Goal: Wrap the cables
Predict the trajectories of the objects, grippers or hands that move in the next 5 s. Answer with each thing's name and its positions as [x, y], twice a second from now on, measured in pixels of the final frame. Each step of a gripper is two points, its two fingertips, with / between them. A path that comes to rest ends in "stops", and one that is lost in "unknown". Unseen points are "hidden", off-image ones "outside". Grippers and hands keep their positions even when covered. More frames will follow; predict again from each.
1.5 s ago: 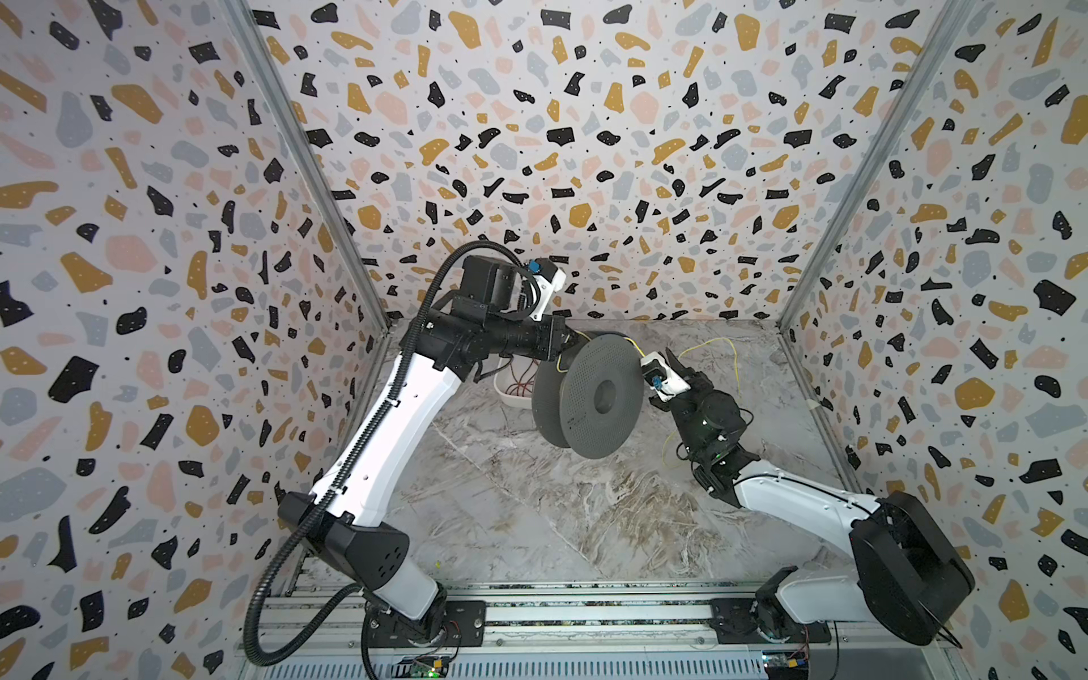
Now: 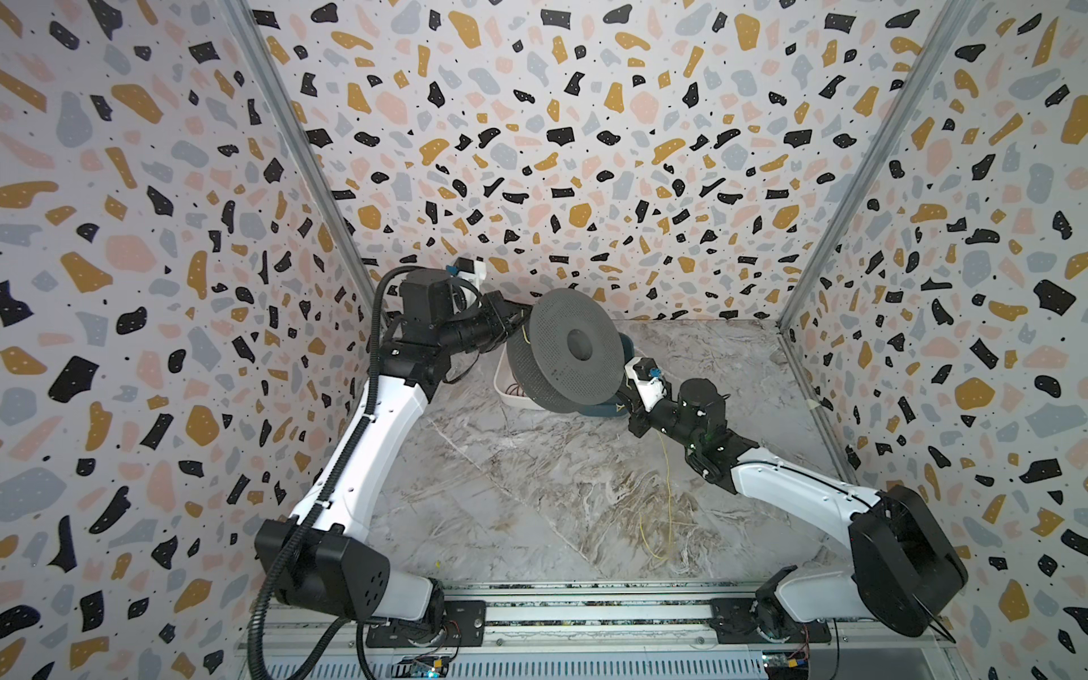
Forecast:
grey cable spool: [566, 352] [548, 354] [530, 356] [514, 353] [503, 343] [509, 340] [515, 337] stops
yellow cable: [641, 439] [623, 446] [606, 454] [586, 449] [564, 425] [565, 413] [566, 401] [564, 393] stops
robot's left gripper: [529, 309]/[529, 308] [501, 317]/[502, 317] [476, 326]/[477, 325] [465, 329]/[466, 328] [458, 314]/[459, 313] [467, 290]/[468, 289] [484, 289]/[485, 289] stops
robot's right gripper: [616, 387]/[616, 387] [596, 391]/[596, 391] [561, 393]/[561, 393] [544, 392]/[544, 392] [536, 408]/[539, 404] [556, 412]/[576, 386] [594, 400]/[615, 374] [580, 383]/[597, 364] [576, 363]/[586, 354] [572, 362]/[576, 359] [573, 362]/[573, 362]

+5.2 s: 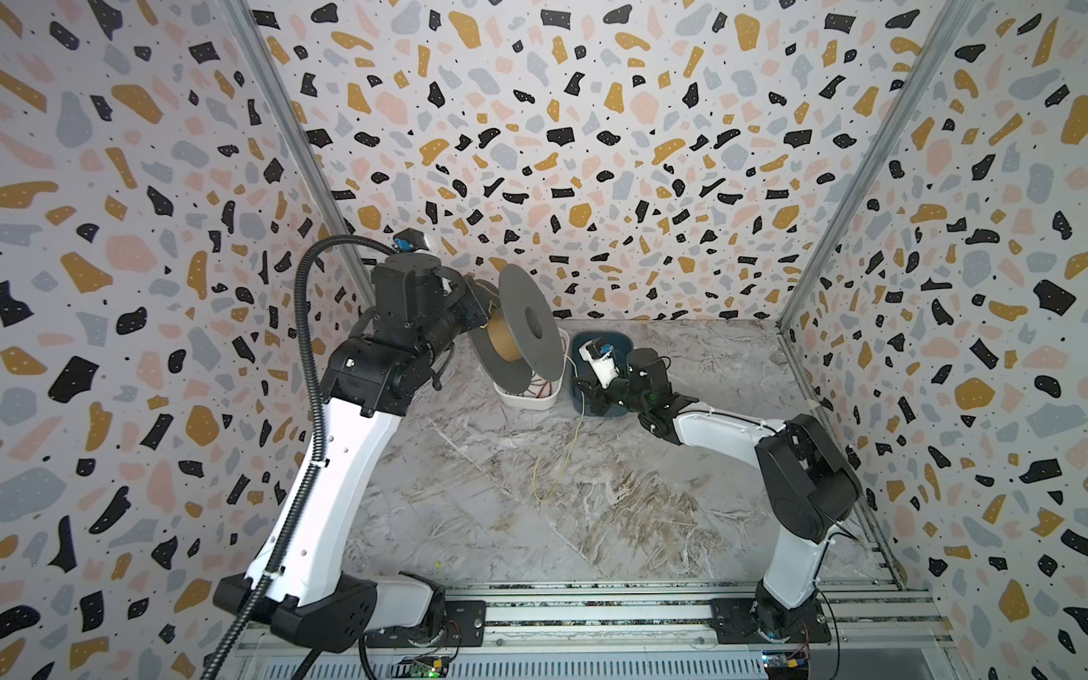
grey cable spool: [513, 330] [502, 338] [498, 350] [520, 371] [534, 389] [541, 395] [544, 398] [543, 394] [543, 370] [531, 354] [525, 355]
yellow cable: [558, 388] [556, 384] [556, 380] [565, 376] [575, 368] [577, 361] [581, 362] [585, 381] [584, 399] [565, 411] [551, 416]
robot's left gripper: [474, 289]/[475, 288] [442, 294]/[442, 293] [463, 306]/[464, 306] [501, 324]/[502, 324] [528, 338]/[529, 338] [545, 346]/[546, 347] [551, 347]/[552, 347] [541, 343]/[542, 343] [514, 318]/[515, 318] [489, 319]/[489, 319] [479, 326]/[479, 325]
robot's right gripper: [573, 379]/[573, 378] [571, 389]/[571, 389] [576, 363]/[576, 363] [572, 327]/[572, 326] [575, 295]/[575, 295] [579, 282]/[579, 281] [583, 291]/[584, 290] [586, 331]/[586, 331] [587, 366]/[587, 365] [571, 386]/[571, 385] [551, 397]/[551, 396]

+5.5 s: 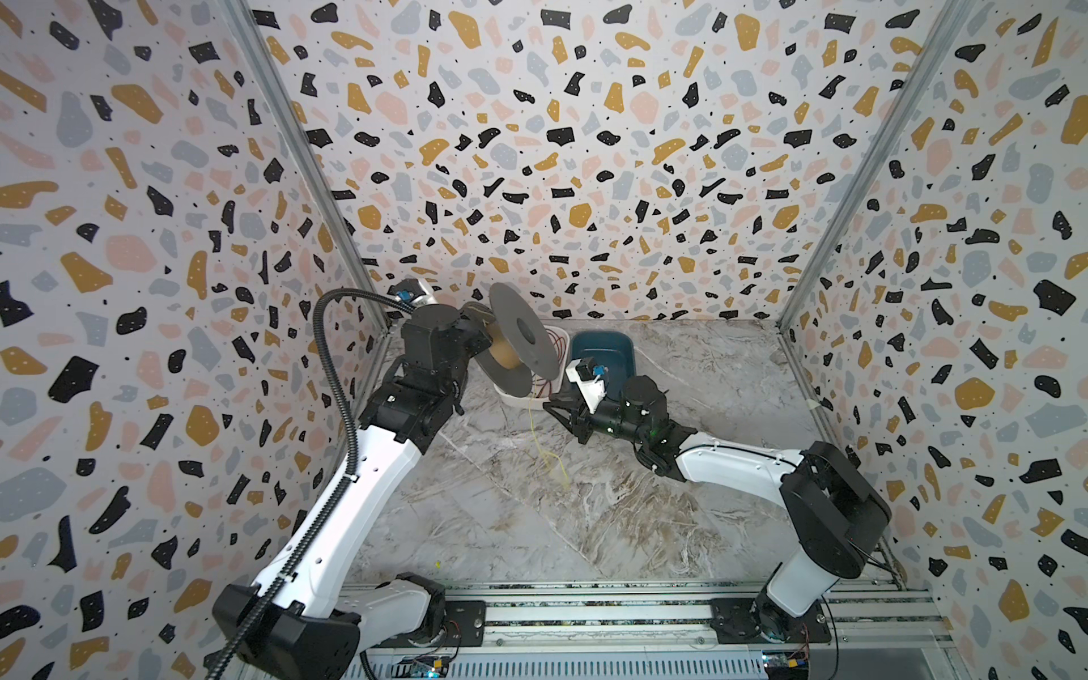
grey cable spool: [512, 342] [507, 331] [513, 315] [522, 323] [529, 323] [533, 323] [533, 323] [532, 323] [531, 320] [519, 320] [502, 335]
yellow cable: [527, 384] [517, 357] [515, 335] [521, 337] [524, 337] [527, 337] [527, 337] [527, 337] [526, 335] [523, 338] [517, 362]
robot's left gripper: [467, 313]/[467, 313] [461, 303]/[461, 302] [467, 278]/[467, 278] [479, 289]/[480, 288] [484, 286]/[484, 285] [486, 286]/[487, 286] [485, 286]/[486, 286] [484, 286]/[485, 285] [484, 286]/[485, 285] [472, 276]/[473, 276] [452, 301]/[453, 301]
robot's right gripper: [545, 402]/[550, 396] [547, 408]/[557, 395] [562, 406]/[579, 376] [591, 390]/[610, 362] [580, 389]/[597, 362] [581, 385]/[601, 359] [581, 384]/[597, 362] [584, 375]/[594, 363] [587, 370]/[589, 368] [589, 381]/[589, 380] [590, 413]/[590, 412]

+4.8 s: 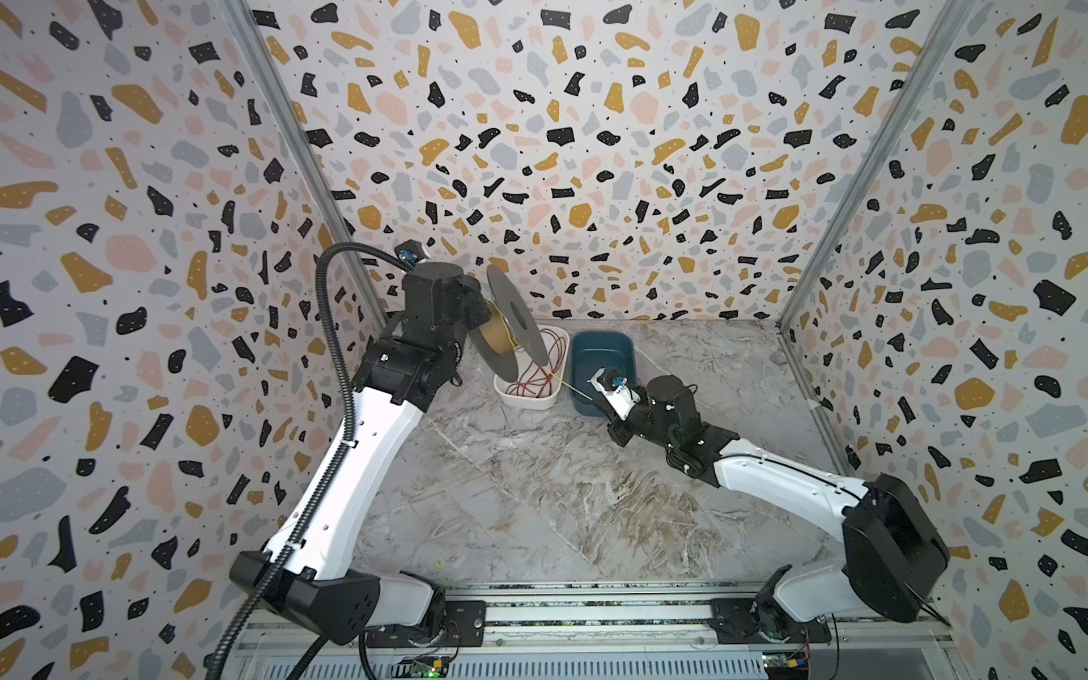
grey cable spool: [505, 325] [496, 352] [507, 373] [525, 395] [536, 407] [543, 415] [549, 423] [549, 406] [552, 390] [559, 378] [559, 378]
yellow cable: [519, 348] [516, 382] [523, 391] [539, 377] [547, 376] [551, 379] [551, 388] [549, 380] [549, 373] [551, 370] [557, 361]
robot's left gripper: [460, 290]/[460, 290] [458, 316]/[458, 316] [484, 330]/[484, 330] [502, 348]/[503, 348] [526, 357]/[527, 357] [542, 366]/[543, 366] [550, 370]/[551, 370] [550, 365]/[551, 365] [528, 342]/[529, 342] stops
robot's right gripper: [592, 400]/[593, 400] [577, 430]/[577, 429] [566, 396]/[566, 396] [569, 350]/[569, 349] [590, 315]/[590, 315] [586, 315]/[587, 314] [585, 326]/[586, 326] [590, 353]/[590, 353] [602, 377]/[602, 377] [597, 387]/[598, 387] [608, 370]/[609, 370]

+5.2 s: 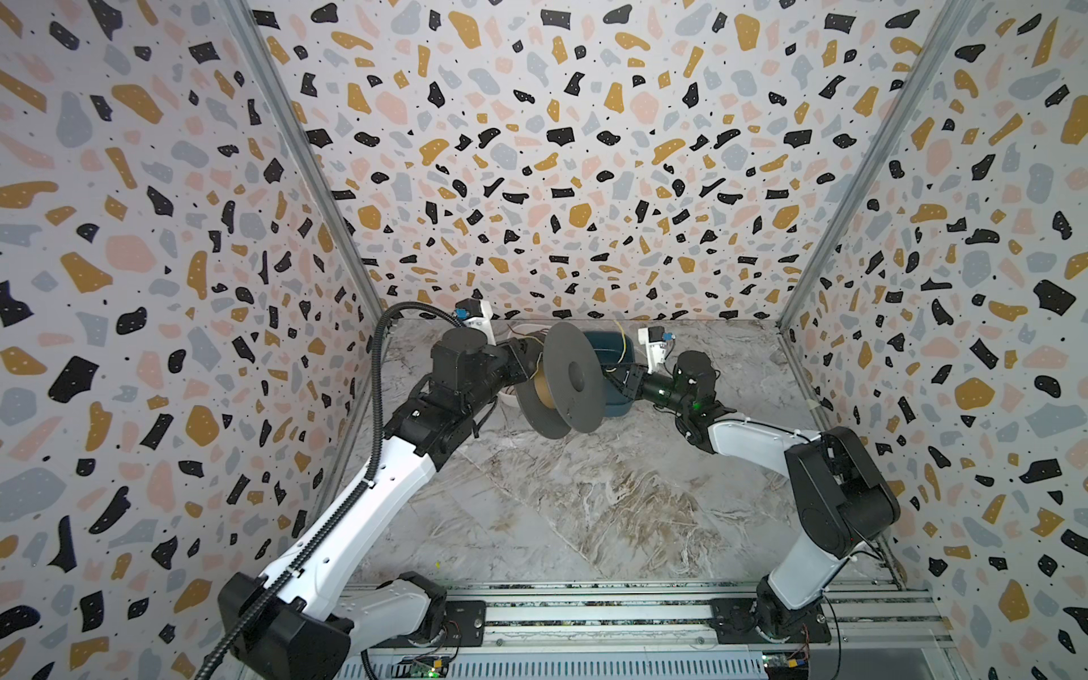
grey cable spool: [559, 379] [561, 383] [564, 386] [564, 389] [564, 390] [564, 396] [564, 405] [564, 409] [564, 413] [562, 408] [557, 390]
yellow cable: [559, 357] [561, 357] [562, 357] [562, 356] [560, 356] [557, 365] [553, 383] [552, 388] [555, 389] [557, 384] [554, 378]
robot's left gripper: [525, 341]/[526, 341] [530, 339]/[531, 339] [535, 344]/[535, 344] [535, 344]/[535, 344] [535, 345]/[536, 344] [538, 354]/[539, 354] [541, 362]/[542, 362] [542, 364]/[543, 364] [544, 366]/[545, 366] [544, 363]/[544, 363] [522, 346]/[523, 346]
robot's right gripper: [603, 366]/[607, 366] [609, 360]/[618, 360] [622, 343]/[630, 341] [622, 331]/[628, 328] [613, 316]/[621, 313] [595, 314]/[606, 309] [580, 325]/[593, 316] [578, 321]/[592, 310] [579, 318]/[586, 311] [610, 308]/[610, 308] [632, 369]/[633, 369]

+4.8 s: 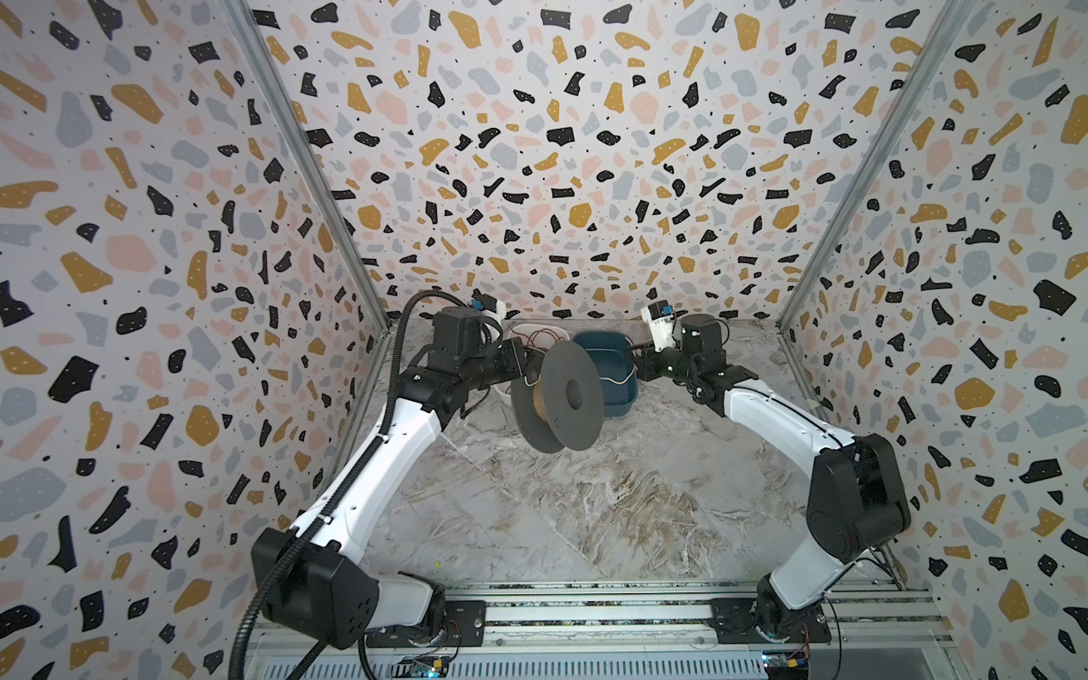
grey cable spool: [558, 396] [555, 377] [557, 373] [560, 376] [564, 379] stops
robot's left gripper: [532, 351]/[532, 351] [512, 345]/[513, 345] [511, 345]/[511, 345] [526, 347]/[526, 347] [528, 353]/[529, 352] stops
robot's right gripper: [629, 347]/[629, 347] [623, 381]/[624, 381] [583, 393]/[583, 392] [542, 401]/[542, 401] [540, 408]/[540, 408] [550, 392]/[550, 392] [542, 388]/[542, 387] [549, 383]/[549, 383] [542, 393]/[551, 385] [528, 408]/[546, 389] [533, 430]/[558, 399]

